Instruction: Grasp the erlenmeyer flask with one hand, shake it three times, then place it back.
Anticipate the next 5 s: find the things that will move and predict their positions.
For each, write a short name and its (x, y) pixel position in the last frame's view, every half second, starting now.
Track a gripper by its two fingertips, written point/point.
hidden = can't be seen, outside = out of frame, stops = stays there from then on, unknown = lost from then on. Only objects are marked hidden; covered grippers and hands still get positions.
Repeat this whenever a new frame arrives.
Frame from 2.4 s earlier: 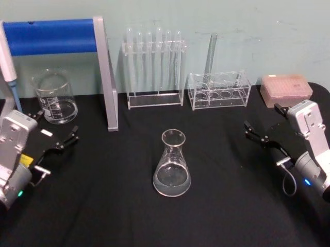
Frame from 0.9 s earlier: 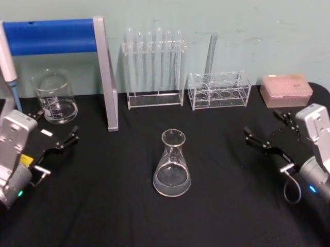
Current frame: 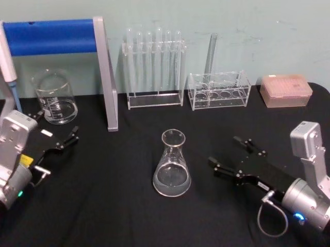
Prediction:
glass erlenmeyer flask: (172, 166) (172, 166) (172, 166) (172, 166) (172, 166) (172, 166) (172, 166) (176, 161) (180, 154) (184, 147) (186, 143)
robot's right gripper: (211, 159)/(235, 139) (190, 165)/(212, 142) (175, 161)/(197, 137) (164, 156)/(186, 133) (158, 153)/(180, 130) (158, 152)/(180, 130) (161, 148)/(176, 133) (164, 146)/(174, 136) (173, 132)/(184, 122) (178, 122)/(190, 113) (178, 122)/(190, 113)

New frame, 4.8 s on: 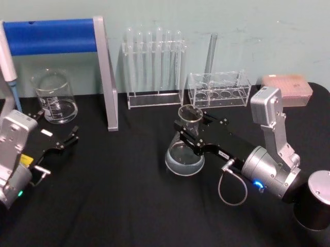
glass erlenmeyer flask: (186, 143) (185, 145) (171, 156) (145, 183) (145, 183) (164, 165) (184, 149) (204, 133) (180, 147) (161, 161) (156, 165)
robot's right gripper: (178, 122)/(190, 113) (178, 123)/(189, 113) (165, 132)/(176, 121) (128, 167)/(139, 154) (127, 170)/(138, 156) (161, 132)/(173, 122) (202, 107)/(215, 100) (207, 106)/(220, 99) (170, 127)/(182, 117) (142, 148)/(153, 136) (143, 146)/(154, 134)

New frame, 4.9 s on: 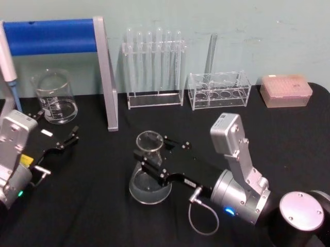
glass erlenmeyer flask: (150, 170) (177, 146) (216, 126) (224, 123) (190, 142) (162, 163) (166, 160) (194, 136) (223, 119) (215, 124) (207, 130)
robot's right gripper: (138, 151)/(149, 139) (170, 124)/(182, 115) (211, 103)/(224, 97) (220, 99)/(233, 94) (182, 120)/(195, 112) (152, 142)/(164, 131) (157, 139)/(168, 128) (187, 115)/(199, 107) (219, 97)/(232, 91) (217, 99)/(230, 93) (194, 111)/(207, 104)

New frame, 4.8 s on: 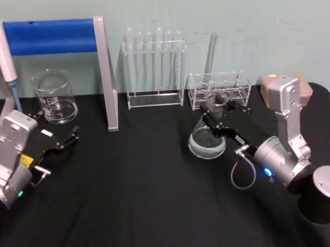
glass erlenmeyer flask: (210, 127) (202, 135) (194, 142) (187, 150) (185, 156) (185, 160) stops
robot's right gripper: (205, 105)/(217, 98) (184, 119)/(196, 111) (180, 122)/(192, 114) (179, 128)/(191, 120) (177, 137)/(188, 128) (176, 139)/(188, 131) (176, 140)/(188, 132) (172, 143)/(192, 129) (170, 145)/(195, 127) (178, 150)/(203, 132) (198, 162)/(222, 143)

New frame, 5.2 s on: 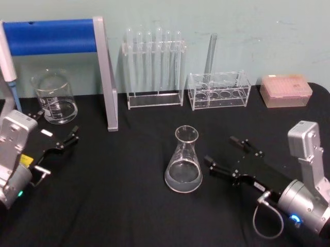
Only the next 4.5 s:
robot's right gripper: (207, 158)/(232, 139) (237, 125)/(267, 113) (245, 118)/(276, 107) stops

